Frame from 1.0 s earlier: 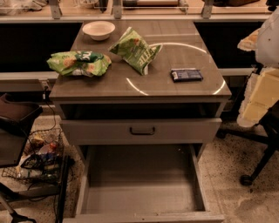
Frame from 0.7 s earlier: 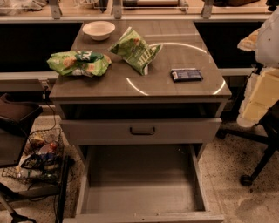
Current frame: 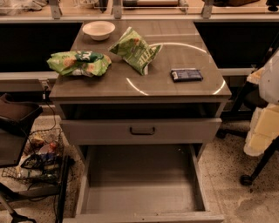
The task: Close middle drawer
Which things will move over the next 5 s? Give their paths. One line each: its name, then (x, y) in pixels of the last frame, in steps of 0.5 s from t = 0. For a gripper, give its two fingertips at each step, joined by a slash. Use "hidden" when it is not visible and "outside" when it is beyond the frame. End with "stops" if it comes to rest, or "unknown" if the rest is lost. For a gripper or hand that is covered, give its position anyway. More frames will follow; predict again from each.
robot gripper: (248, 79)/(249, 152) (242, 113)/(245, 176) (238, 144)/(240, 189) (236, 173)/(235, 196) (232, 188)/(232, 202) (228, 193)/(230, 206) outside outside outside outside outside

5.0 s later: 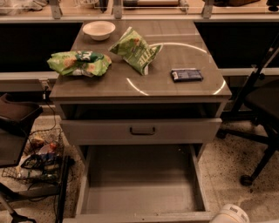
gray drawer with black handle: (142, 185) (142, 184) (142, 181) (142, 171) (142, 164) (142, 163) (142, 159) (141, 156) (141, 150) (141, 147) (141, 145)
robot gripper: outside outside outside (183, 205)/(185, 214) (177, 195)/(179, 205) (176, 193)/(178, 203) (174, 187)/(176, 197) (172, 183)/(174, 193) (169, 174)/(171, 184) (163, 163)/(166, 172) (162, 160)/(164, 168)

